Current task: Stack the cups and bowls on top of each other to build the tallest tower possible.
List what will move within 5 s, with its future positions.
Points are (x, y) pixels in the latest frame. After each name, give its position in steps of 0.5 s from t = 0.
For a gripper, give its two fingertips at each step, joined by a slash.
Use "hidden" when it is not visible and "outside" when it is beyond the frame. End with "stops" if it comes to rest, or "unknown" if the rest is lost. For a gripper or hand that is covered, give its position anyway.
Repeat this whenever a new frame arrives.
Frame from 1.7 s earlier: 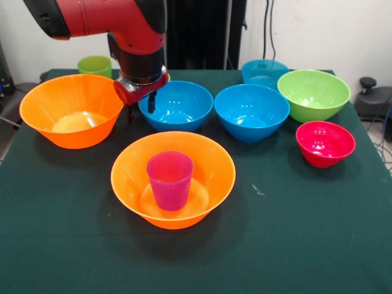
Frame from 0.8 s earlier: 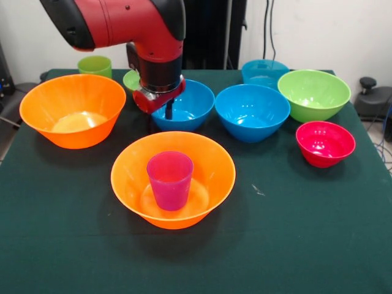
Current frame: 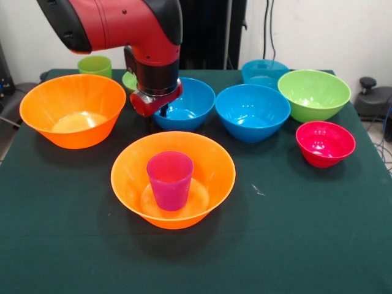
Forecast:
blue bowl: (178, 104) (179, 105) (179, 105) (179, 103) (178, 93) (177, 84) (178, 77) (184, 65) (192, 49) (211, 57) (221, 71)
gripper: (164, 126)/(153, 133) (163, 127)/(157, 130) (161, 125)/(155, 129) (159, 123)/(154, 126) (154, 104)/(154, 104) (148, 89)/(148, 89) (147, 83)/(147, 83) (151, 72)/(151, 72) (158, 55)/(158, 55) (176, 64)/(176, 64) (188, 84)/(188, 84)

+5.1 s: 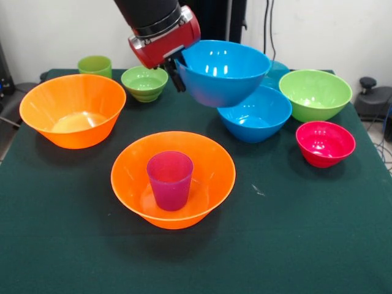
blue bowl: (222, 72) (222, 71) (221, 70) (214, 81) (202, 83) (194, 90) (188, 103) (183, 113) (175, 119) (168, 124) (162, 129)
gripper: (189, 86)/(189, 86) (188, 88)/(188, 88) (187, 88)/(187, 88) (179, 99)/(179, 99) (168, 101)/(168, 101) (161, 108)/(161, 108) (157, 120)/(157, 120) (152, 130)/(152, 130) (146, 136)/(146, 136) (136, 141)/(136, 141) (130, 146)/(130, 146)

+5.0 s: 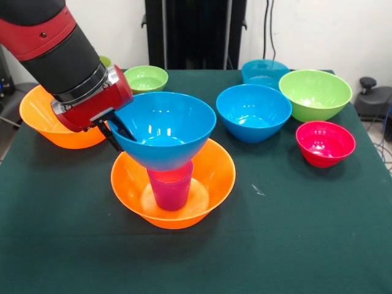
blue bowl: (162, 129) (164, 130) (164, 131) (166, 133) (166, 136) (166, 139) stops
gripper: (130, 146)/(130, 146) (132, 148)/(132, 148) (132, 148)/(132, 148) (133, 150)/(133, 150) (135, 153)/(135, 153) (135, 154)/(135, 154) (139, 159)/(139, 159) stops

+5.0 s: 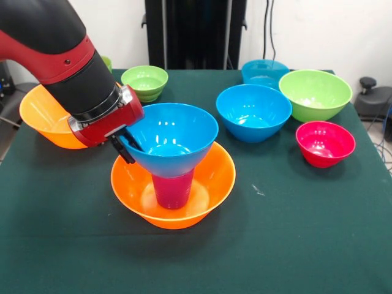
gripper: (139, 159)/(139, 159) (151, 154)/(129, 166) (150, 155)/(128, 167) (149, 155)/(128, 167) (150, 155)/(128, 168) (148, 152)/(126, 164) (134, 135)/(110, 146) (123, 114)/(97, 125) (118, 70)/(91, 79) (126, 28)/(101, 34) (128, 10)/(104, 15)

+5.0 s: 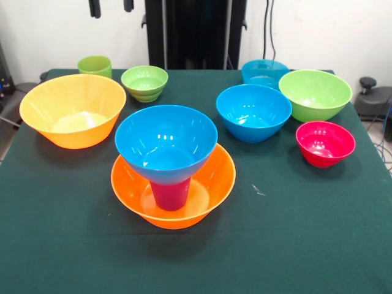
gripper: (128, 10)/(104, 15) (115, 14)/(92, 18) (110, 30)/(89, 34) (113, 39)/(93, 43) (104, 42)/(85, 45) (100, 38)/(82, 41) (106, 38)/(89, 40) (119, 41)/(103, 44) (135, 44)/(120, 48) (138, 44)/(124, 48) (135, 40)/(120, 43)

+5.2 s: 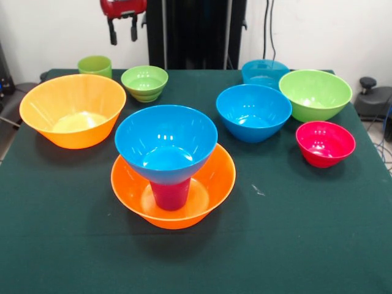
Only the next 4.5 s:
green cup: (96, 73) (96, 73) (96, 73) (96, 73) (96, 73) (96, 73) (89, 75) (71, 79) (56, 84) (55, 85)
gripper: (133, 40)/(118, 43) (125, 42)/(111, 44) (117, 44)/(102, 45) (114, 48)/(98, 50) (119, 54)/(104, 56) (125, 57)/(110, 60) (121, 59)/(106, 62) (106, 58)/(90, 59) (100, 57)/(83, 58) (103, 58)/(86, 59)

